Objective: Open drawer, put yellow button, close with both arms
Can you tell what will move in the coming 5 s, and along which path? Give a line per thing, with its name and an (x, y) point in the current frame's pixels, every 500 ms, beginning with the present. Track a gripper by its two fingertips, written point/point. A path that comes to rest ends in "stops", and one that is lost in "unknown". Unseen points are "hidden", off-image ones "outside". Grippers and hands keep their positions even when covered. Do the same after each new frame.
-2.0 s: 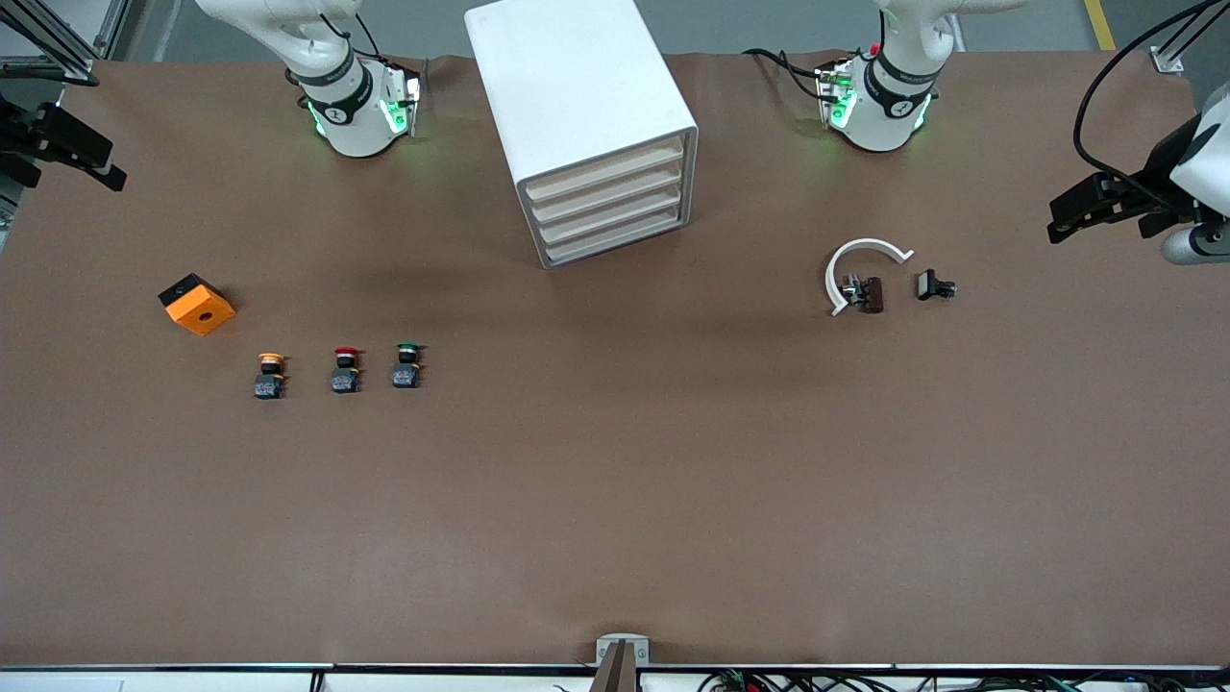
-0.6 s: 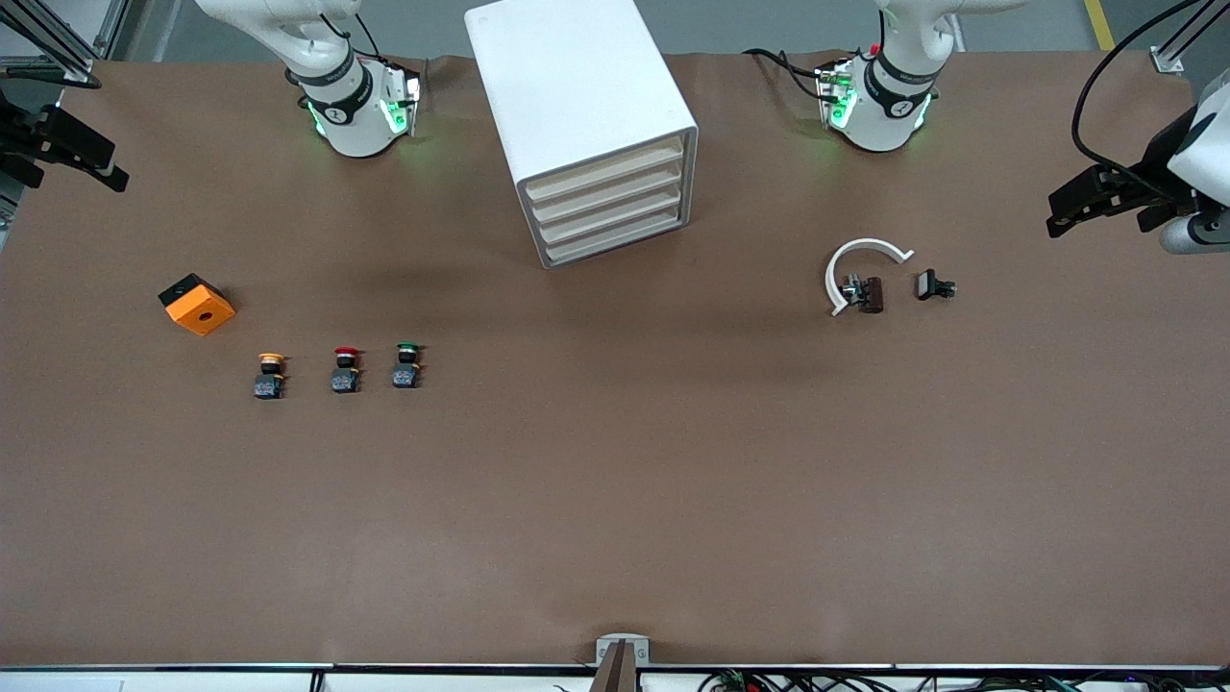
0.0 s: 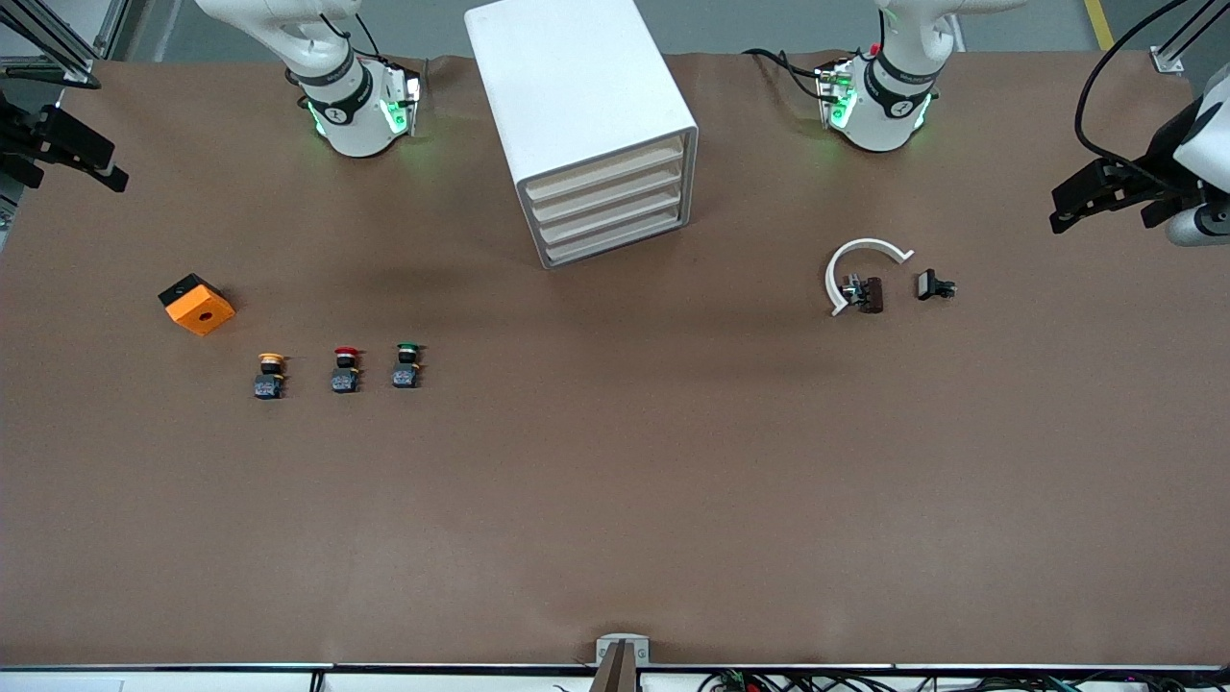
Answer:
robot's left gripper: (1056, 227)/(1140, 221) (1056, 226)/(1140, 220) (1035, 246)/(1117, 242) (1018, 261)/(1098, 259) (1016, 265)/(1096, 263) (1024, 266)/(1104, 262) (1024, 268)/(1104, 265) (913, 286)/(982, 276) (789, 326)/(848, 306) (684, 326)/(726, 289) (659, 327)/(686, 280)
robot's right gripper: (45, 181)/(124, 185) (44, 181)/(123, 185) (44, 181)/(123, 185) (44, 182)/(124, 184) (44, 182)/(124, 184) (37, 181)/(118, 184) (62, 221)/(136, 226) (96, 263)/(163, 270) (97, 263)/(162, 271) (128, 285)/(188, 291) (144, 310)/(198, 317)

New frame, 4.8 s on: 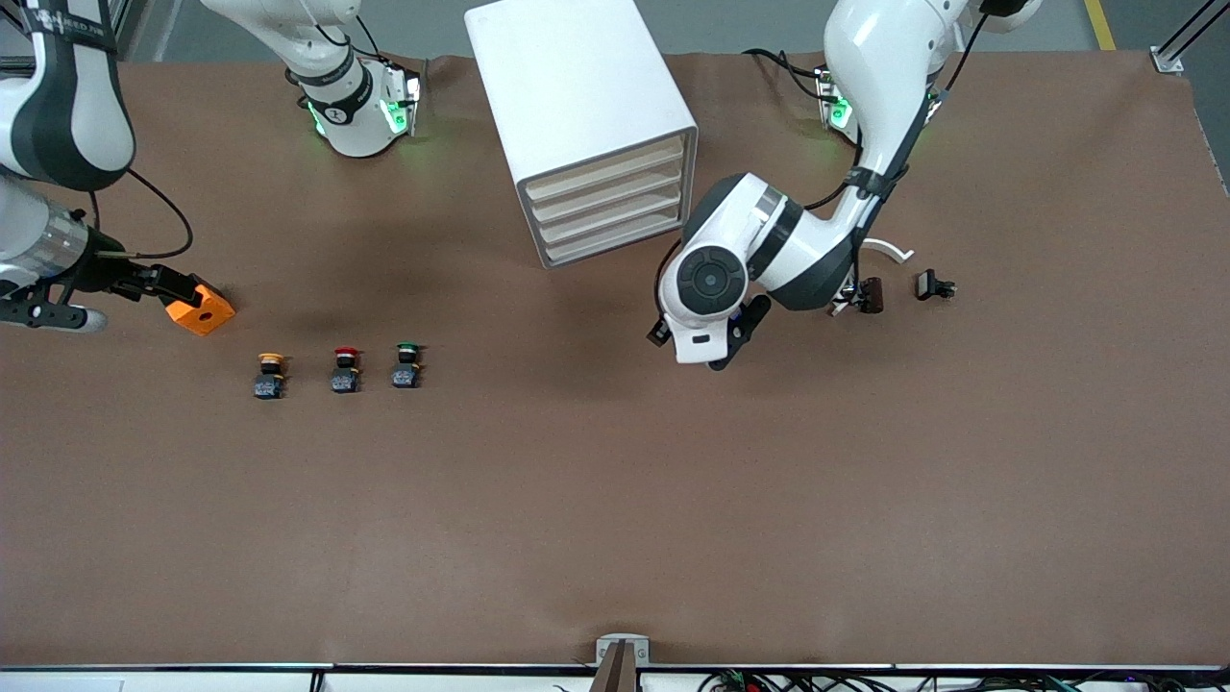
yellow push button: (269, 375) (269, 375) (269, 375) (269, 375) (269, 375) (269, 375) (264, 376) (253, 359) (298, 331) (342, 304) (400, 284)
robot's left gripper: (662, 325)/(694, 282) (659, 316)/(673, 265) (670, 287)/(679, 235) (673, 281)/(680, 229) (678, 283)/(683, 232) (676, 282)/(682, 232) (667, 272)/(671, 222) (674, 253)/(675, 202) (682, 256)/(681, 206) (662, 239)/(661, 190) (639, 239)/(640, 194)
robot's right gripper: (139, 296)/(195, 302) (157, 333)/(210, 340) (192, 375)/(242, 381) (223, 383)/(271, 390) (234, 382)/(282, 389) (255, 385)/(277, 388) (252, 385)/(273, 389) (223, 365)/(245, 371) (252, 338)/(275, 347) (325, 313)/(348, 326) (385, 296)/(407, 311)

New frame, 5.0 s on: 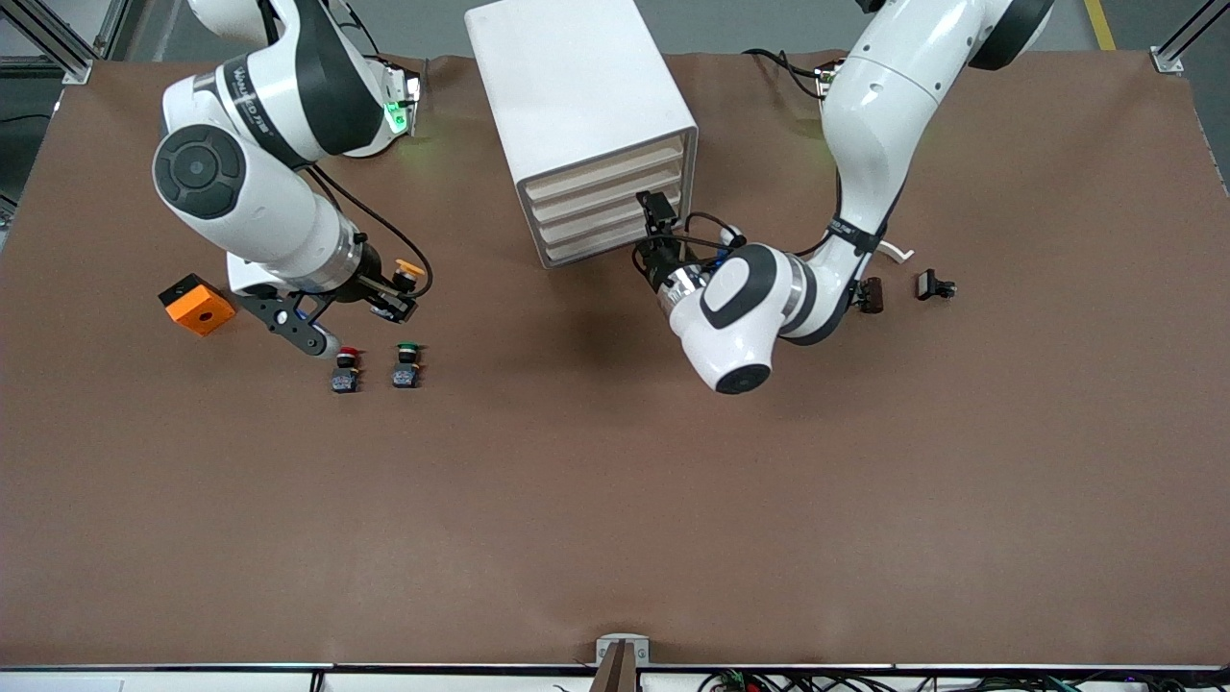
yellow push button: (400, 284) (414, 282) (426, 282) (430, 284) (431, 284) (434, 288) (434, 290) (434, 290) (464, 277) (505, 259) (546, 241)
white drawer: (586, 104) (586, 104) (586, 104) (586, 104) (586, 104) (586, 104) (586, 105) (596, 132) (605, 157) (612, 177) (620, 197)
robot's left gripper: (639, 239)/(640, 194) (632, 246)/(634, 204) (612, 220)/(610, 182) (606, 207)/(603, 176) (593, 184)/(591, 166) (585, 169)/(584, 165) (586, 171)/(585, 167) (597, 189)/(596, 186) (603, 210)/(603, 206) (612, 241)/(611, 237) (618, 272)/(614, 253)
robot's right gripper: (385, 296)/(407, 311) (398, 292)/(419, 308) (412, 289)/(431, 307) (413, 291)/(432, 310) (413, 292)/(432, 310) (416, 297)/(435, 316) (416, 300)/(435, 318) (416, 300)/(435, 319) (423, 296)/(441, 316) (463, 277)/(480, 298) (527, 244)/(541, 266)

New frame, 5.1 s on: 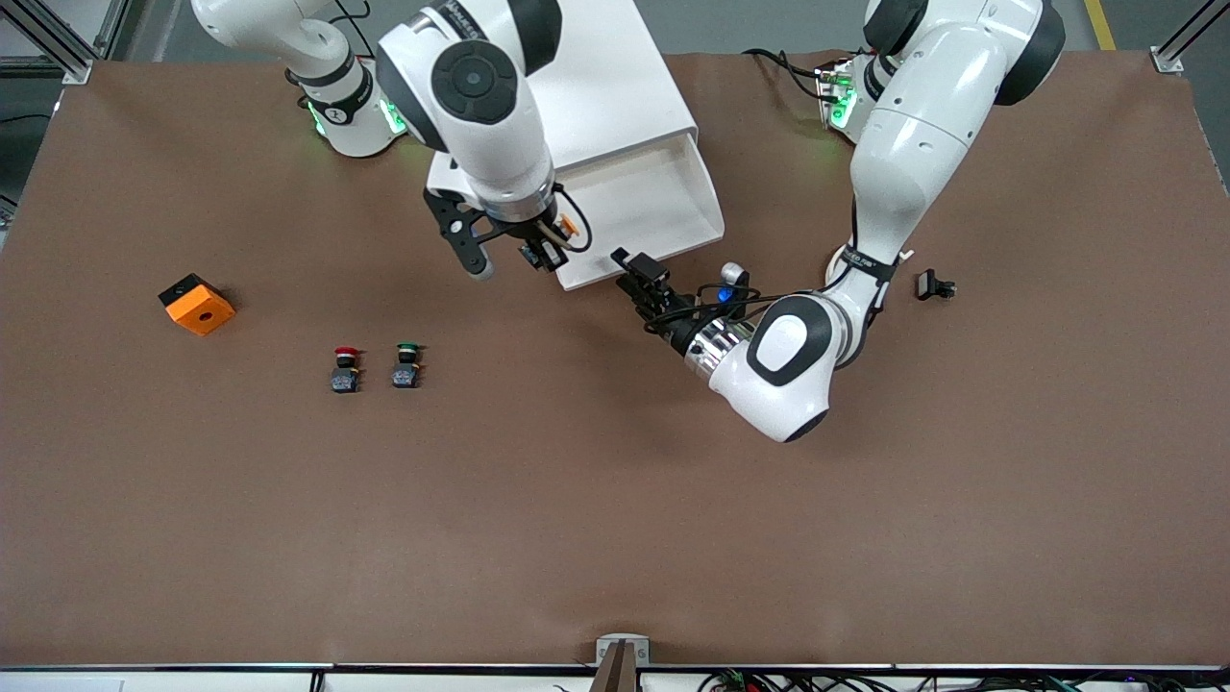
yellow push button: (552, 238) (589, 215) (628, 208) (660, 220) (671, 221) stops
robot's left gripper: (618, 276)/(613, 253) (661, 334)/(659, 294) (729, 381)/(735, 325) (783, 413)/(790, 347) (836, 412)/(872, 360) (891, 394)/(952, 362) (951, 370)/(1020, 346) (976, 341)/(1048, 320) (973, 331)/(1046, 311) (911, 343)/(982, 330) (791, 374)/(853, 372)
robot's right gripper: (535, 241)/(549, 263) (571, 222)/(583, 244) (618, 201)/(626, 224) (646, 219)/(651, 242) (658, 210)/(663, 232) (653, 202)/(662, 239) (593, 201)/(632, 246) (458, 239)/(521, 268) (311, 293)/(384, 303) (192, 317)/(268, 312) (97, 320)/(174, 310)

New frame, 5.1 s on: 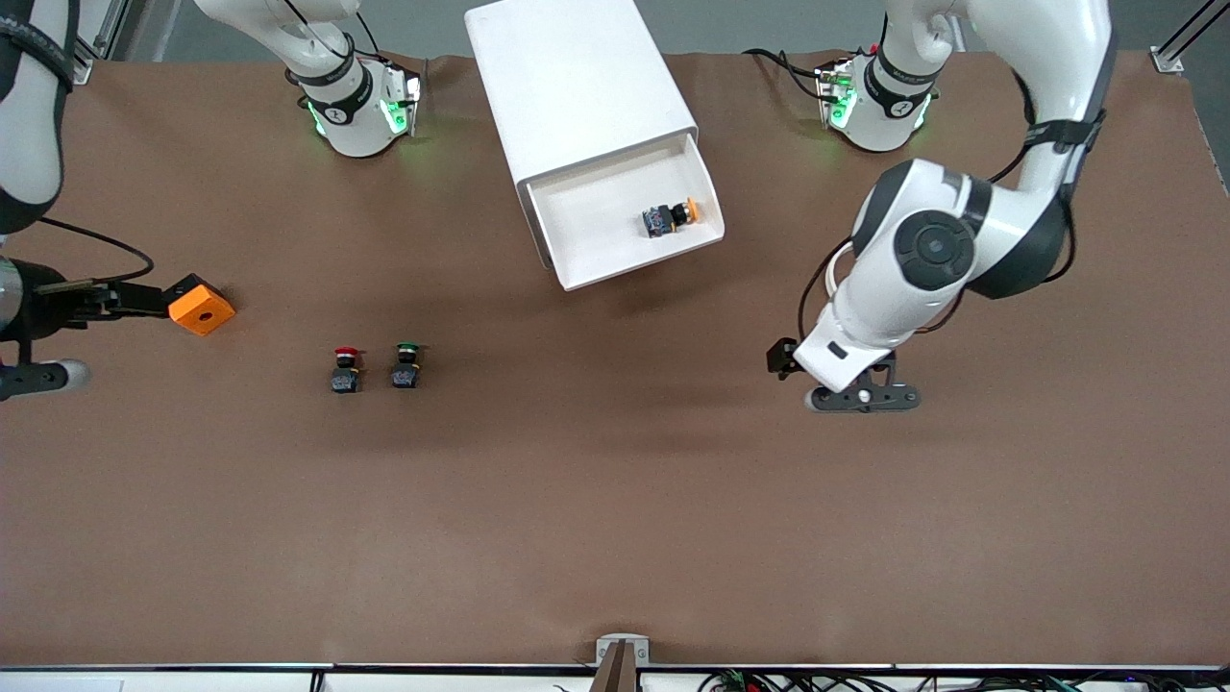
white drawer: (621, 200) (621, 200) (621, 200) (621, 200) (609, 169) (599, 140) (588, 111) stops
robot's left gripper: (781, 374)/(842, 373) (705, 367)/(762, 363) (650, 343)/(705, 338) (628, 296)/(682, 289) (609, 251)/(663, 242) (590, 220)/(642, 208) (576, 201)/(625, 183) (576, 200)/(624, 181) (614, 266)/(661, 238) (696, 346)/(747, 315) (846, 382)/(911, 362)
robot's right gripper: (87, 319)/(163, 309) (64, 308)/(141, 300) (39, 288)/(117, 280) (14, 276)/(92, 270) (0, 252)/(84, 245) (22, 226)/(103, 223) (12, 207)/(93, 205) (22, 196)/(101, 193) (19, 192)/(97, 196) (11, 190)/(91, 197) (8, 193)/(90, 200)

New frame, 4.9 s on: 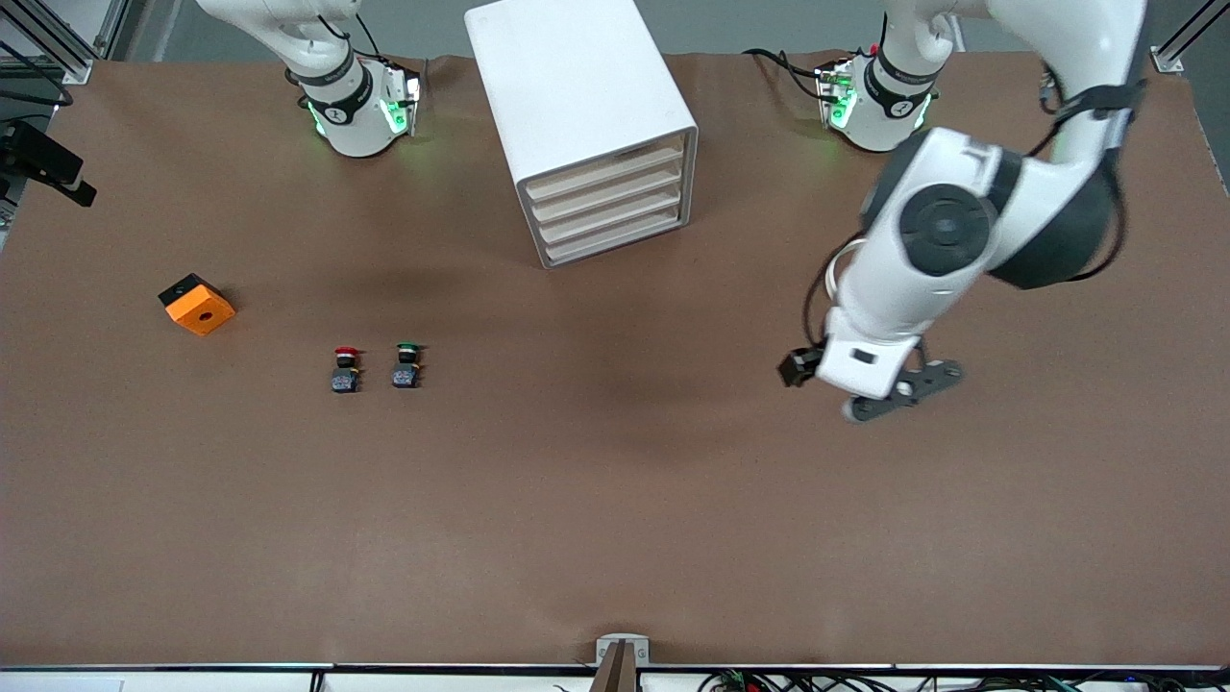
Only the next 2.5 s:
robot's left gripper: (795, 379)/(855, 354) (950, 353)/(1026, 340) (1017, 282)/(1102, 275) (1026, 222)/(1108, 214) (1021, 216)/(1103, 211) (1029, 216)/(1113, 213)

